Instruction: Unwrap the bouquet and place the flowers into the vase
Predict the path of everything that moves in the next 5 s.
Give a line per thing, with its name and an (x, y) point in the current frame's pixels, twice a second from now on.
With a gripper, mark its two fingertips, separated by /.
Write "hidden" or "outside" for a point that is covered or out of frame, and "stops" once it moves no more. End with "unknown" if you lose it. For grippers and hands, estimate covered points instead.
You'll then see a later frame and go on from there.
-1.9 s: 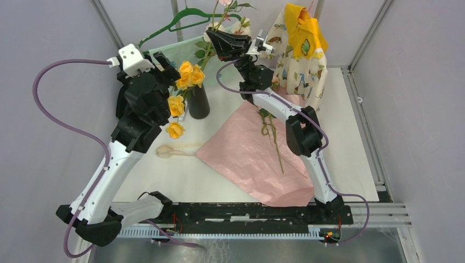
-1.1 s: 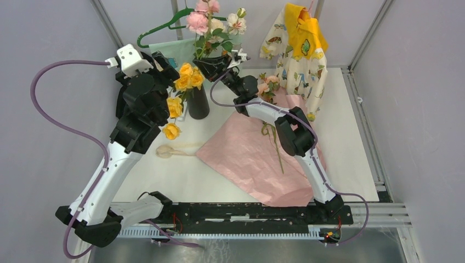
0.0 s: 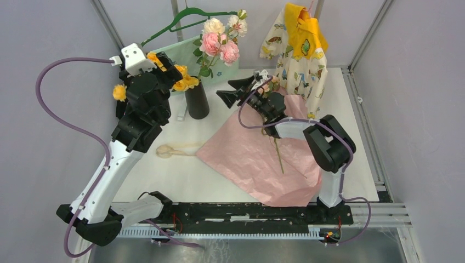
cream rose with wavy stem: (269, 109) (269, 109) (269, 109) (269, 109) (269, 109) (266, 106) (258, 90) (247, 62) (237, 38) (243, 37) (248, 41)
yellow flower bunch: (161, 78) (174, 90) (177, 93) stops
robot's left gripper: (146, 70)/(169, 59) (140, 70)/(162, 58) (147, 70)/(170, 59) (149, 69)/(172, 59) (150, 69)/(172, 59) (150, 69)/(172, 59) (149, 69)/(171, 59) (148, 70)/(170, 59) (144, 71)/(166, 59) (146, 73)/(167, 61) (178, 64)/(196, 62)
robot's right gripper: (217, 91)/(228, 81) (244, 96)/(253, 92) (248, 114)/(255, 112) (254, 112)/(261, 109) (259, 106)/(265, 104) (260, 110)/(260, 110) (245, 82)/(245, 82) (243, 36)/(243, 36) (240, 14)/(240, 14) (240, 21)/(240, 21) (257, 27)/(257, 27)

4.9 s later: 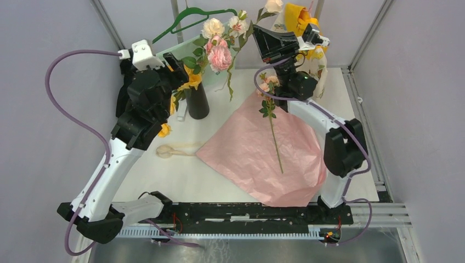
pink and white flower bunch: (216, 47) (218, 45) (217, 43) (215, 39) (212, 42) (209, 40) (211, 43) (214, 48) (216, 47) stops
cream rose with wavy stem: (248, 39) (250, 46) (250, 44) (236, 42) (233, 30) (228, 25) (228, 39) (237, 34) (245, 49) (250, 66) (234, 69)
yellow flower bunch: (179, 94) (174, 91) (172, 86) (153, 84) (147, 74) (147, 78) (144, 74) (147, 80) (158, 81) stops
robot's left gripper: (163, 67)/(182, 61) (215, 78)/(227, 81) (220, 76)/(232, 80) (188, 63)/(202, 63) (182, 61)/(195, 60) (178, 61)/(191, 58) (181, 65)/(198, 63) (189, 64)/(206, 66) (204, 75)/(218, 83) (215, 83)/(225, 95) (218, 85)/(226, 100)
robot's right gripper: (251, 27)/(251, 27) (253, 34)/(253, 34) (254, 34)/(254, 34) (244, 19)/(244, 19) (247, 8)/(247, 8) (242, 8)/(242, 8) (236, 14)/(236, 14) (242, 20)/(242, 20) (243, 41)/(243, 41) (257, 56)/(257, 56) (229, 58)/(229, 58)

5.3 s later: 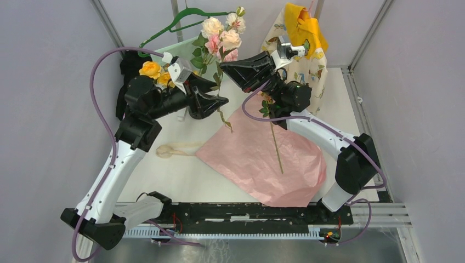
cream rose with wavy stem: (222, 73) (219, 68) (208, 61) (205, 61) (204, 63) (204, 62) (204, 59) (204, 61) (203, 60) (203, 53) (204, 44)
robot's left gripper: (220, 85)/(228, 98) (218, 80)/(221, 84) (211, 62)/(212, 63) (201, 61)/(204, 62) (192, 54)/(195, 55) (187, 64)/(200, 66) (189, 69)/(205, 76) (207, 74)/(215, 79) (208, 73)/(208, 73) (201, 57)/(201, 57) (196, 39)/(196, 39)
robot's right gripper: (220, 64)/(220, 64) (217, 61)/(217, 61) (203, 56)/(203, 56) (203, 50)/(203, 50) (203, 48)/(203, 48) (201, 50)/(201, 50) (201, 51)/(201, 51) (201, 52)/(201, 52) (201, 52)/(201, 52) (198, 48)/(198, 48) (201, 37)/(201, 37)

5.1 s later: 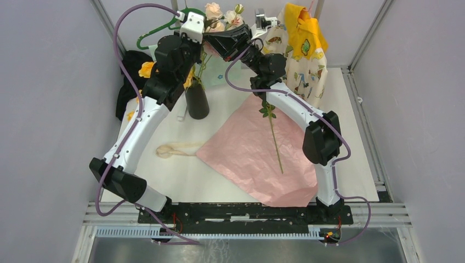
cream rose with wavy stem: (205, 41) (205, 40) (205, 40) (205, 39) (205, 39) (205, 39) (204, 43) (200, 48) (197, 54) (194, 59) (194, 60)
yellow flower bunch: (158, 84) (160, 84) (163, 85) (166, 85) (169, 85) (169, 85) (160, 84) (158, 86) stops
robot's left gripper: (196, 38)/(196, 38) (200, 34)/(200, 34) (205, 32)/(205, 32) (204, 29)/(204, 29) (201, 32)/(201, 32) (198, 34)/(198, 34) (196, 39)/(196, 39) (196, 52)/(196, 52) (181, 61)/(196, 61) (177, 64)/(194, 64) (175, 65)/(192, 64)
robot's right gripper: (202, 36)/(202, 36) (202, 34)/(202, 34) (201, 33)/(201, 33) (199, 32)/(199, 32) (198, 32)/(198, 32) (197, 32)/(197, 32) (198, 33)/(198, 33) (197, 45)/(197, 45) (189, 60)/(189, 60) (191, 55)/(191, 55) (194, 43)/(194, 43)

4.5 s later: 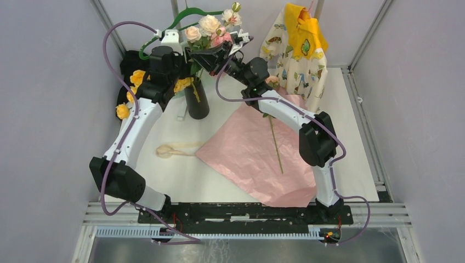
cream rose with wavy stem: (193, 60) (194, 60) (195, 59) (195, 67) (196, 80) (197, 82) (195, 81) (195, 81) stops
peach flowers with long straight stem: (272, 118) (272, 118) (272, 118) (272, 118) (272, 118) (272, 118) (272, 118) (272, 118) (272, 118) (270, 118) (264, 100)
yellow flower bunch: (153, 89) (156, 89) (158, 86) stops
robot's left gripper: (177, 64)/(194, 63) (174, 65)/(192, 64) (160, 59)/(180, 57) (159, 59)/(179, 56) (159, 60)/(178, 56) (159, 60)/(178, 57) (159, 61)/(178, 57) (168, 62)/(187, 58) (178, 67)/(196, 64) stops
robot's right gripper: (191, 53)/(191, 53) (194, 44)/(194, 44) (195, 50)/(195, 50) (194, 67)/(194, 67) (192, 81)/(202, 71) (204, 82)/(218, 70) (224, 89)/(242, 78) (252, 90)/(266, 85) (266, 100)/(277, 97) (264, 104)/(270, 102) (261, 102)/(261, 102)

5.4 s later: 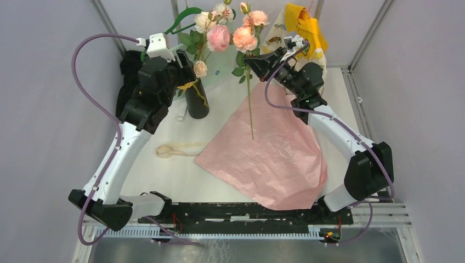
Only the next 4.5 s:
peach flowers with long straight stem: (248, 58) (230, 38) (216, 26) (214, 24) (214, 23) (208, 33) (202, 43) (204, 49) (206, 55) (214, 59)
yellow flower bunch: (161, 87) (168, 87) (171, 87) stops
robot's left gripper: (173, 67)/(192, 63) (161, 65)/(181, 60) (155, 69)/(175, 62) stops
robot's right gripper: (245, 59)/(245, 59) (226, 41)/(226, 41) (213, 17)/(213, 17) (212, 13)/(212, 13) (211, 13)/(211, 13) (200, 37)/(200, 37) (194, 49)/(194, 49) (194, 58)/(194, 58) (193, 76)/(199, 68) (199, 85)/(208, 71)

